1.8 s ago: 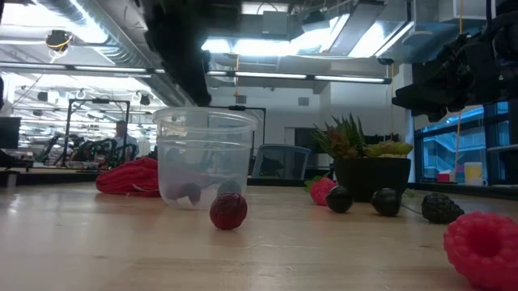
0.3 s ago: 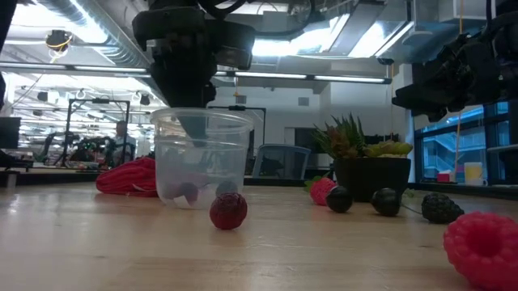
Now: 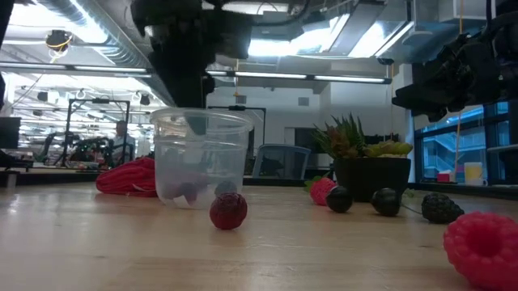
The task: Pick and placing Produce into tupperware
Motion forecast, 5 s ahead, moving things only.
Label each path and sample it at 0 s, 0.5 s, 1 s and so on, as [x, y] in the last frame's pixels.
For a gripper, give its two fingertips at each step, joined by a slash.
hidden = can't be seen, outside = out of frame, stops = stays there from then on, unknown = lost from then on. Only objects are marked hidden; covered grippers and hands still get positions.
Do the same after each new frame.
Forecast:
robot's left gripper: [201, 136]/[198, 129] [162, 75]/[152, 55] [60, 80]/[10, 46] outside outside outside outside [77, 122]/[70, 118] [190, 98]/[187, 94] [201, 134]/[199, 133] [215, 128]/[213, 127]

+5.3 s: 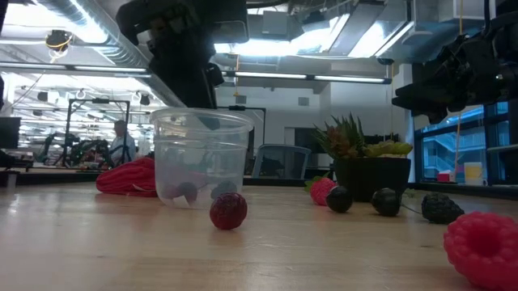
clear plastic container: [201, 158] [201, 158] [190, 157] [142, 154] [125, 154] [121, 154] [127, 154] [160, 156] [192, 158] stops
dark purple berry: [187, 192] [188, 192] [179, 192] [138, 191] [118, 189] [115, 189] [119, 188] [155, 190] [189, 192] stops
dark blue berry: [226, 192] [226, 192] [215, 190] [164, 184] [131, 189] [123, 189] [128, 189] [166, 192] [202, 194] stops
reddish purple grape: [171, 192] [171, 192] [160, 191] [113, 191] [90, 190] [85, 190] [93, 189] [128, 189] [161, 190] stops
robot's left gripper: [216, 129]/[211, 126] [214, 131]/[206, 125] [205, 129]/[196, 121] [65, 109]/[50, 91] [68, 109]/[53, 94] [36, 86]/[31, 75] [52, 127]/[51, 124] [147, 127]/[148, 120] [90, 100]/[90, 90] outside outside

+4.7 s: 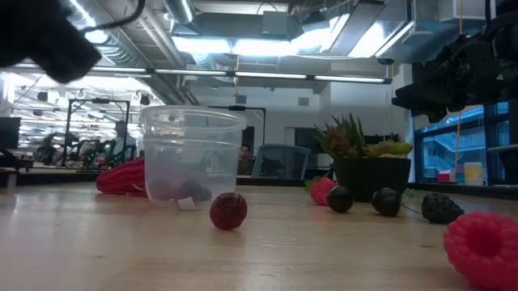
dark round berry: hidden hidden hidden hidden hidden [137, 74] [206, 88] [198, 129] [196, 186] [184, 189] [181, 189]
robot's left gripper: outside outside outside outside outside [188, 54]/[188, 54] [225, 79]/[225, 79] [217, 110]/[217, 110] [217, 113]/[217, 112] [230, 89]/[229, 85] [264, 21]/outside

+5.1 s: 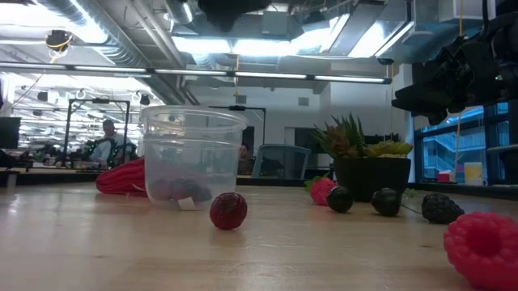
clear plastic container: [192, 158] [192, 158] [189, 158] [184, 158] [182, 158] [180, 158] [180, 158] [180, 158] [177, 158] stops
dark red berry: [228, 211] [228, 211] [228, 211] [228, 211] [229, 211] [225, 188] [215, 131] [205, 74] [181, 133] [196, 134] [198, 154]
dark purple berry: [189, 192] [189, 192] [187, 191] [184, 190] hidden hidden hidden [181, 190] stops
dark blue berry: [202, 194] [202, 194] [199, 193] [194, 192] hidden hidden hidden [194, 192] [192, 191] stops
reddish purple grape: [161, 190] [161, 190] [159, 189] [155, 188] [153, 188] stops
robot's left gripper: [267, 4]/outside [268, 58]/[244, 42] [263, 146]/[230, 144] [247, 187]/[212, 192] [247, 196]/[212, 203] [240, 221]/[212, 230] [244, 167]/[240, 167] [205, 84]/[203, 82] [182, 145]/[179, 144] [196, 145]/[194, 143] [239, 39]/[232, 23]
robot's right gripper: [396, 100]/[392, 108] [396, 100]/[392, 108] [396, 100]/[392, 108] [394, 112]/[391, 119] [394, 112]/[391, 119] [394, 112]/[391, 119] [394, 113]/[391, 120] [394, 113]/[391, 120] [394, 113]/[391, 120] [394, 113]/[391, 120] [393, 104]/[389, 111]

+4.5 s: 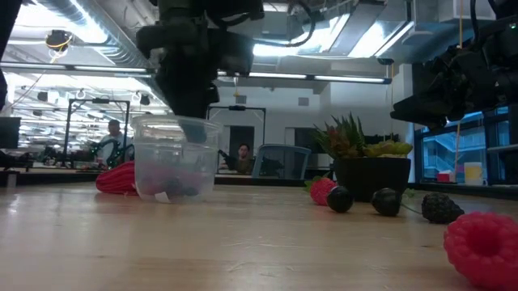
dark red berry: [196, 134] [198, 154] [200, 174] [202, 186] stops
robot's left gripper: [196, 145]/[194, 143] [239, 39]/[232, 23] [199, 4]/outside [158, 74]/[143, 59] [132, 113]/[114, 99] [129, 119]/[108, 110] [121, 134]/[98, 131] stops
robot's right gripper: [394, 113]/[391, 120] [393, 104]/[389, 111] [404, 71]/[388, 85] [408, 30]/[386, 50] [366, 51]/[341, 66] [321, 27]/[294, 41] [280, 76]/[254, 77] [315, 153]/[282, 141] [338, 209]/[297, 188] [335, 216]/[303, 200] [331, 215]/[309, 204]

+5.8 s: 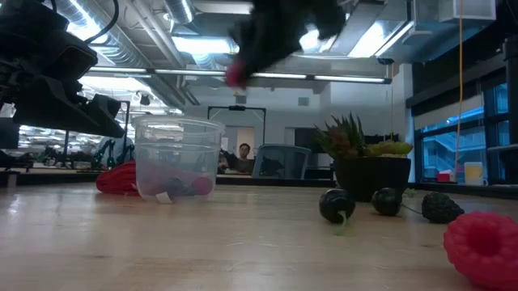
red strawberry: [238, 74] [195, 55] [172, 99] [169, 123] [166, 147] [163, 171] stops
black cherry with stem: [337, 206] [350, 207] [346, 207] [346, 207] [347, 207] [347, 207] [342, 207] stops
robot's right gripper: [241, 92]/[232, 92] [192, 65]/[186, 65] [168, 108]/[162, 106] [167, 131]/[161, 127] [170, 123]/[162, 119] [254, 48]/[238, 54] [335, 88]/[297, 93] [349, 177]/[303, 169] [360, 223]/[310, 206] [356, 248]/[311, 230] [343, 245]/[319, 235]

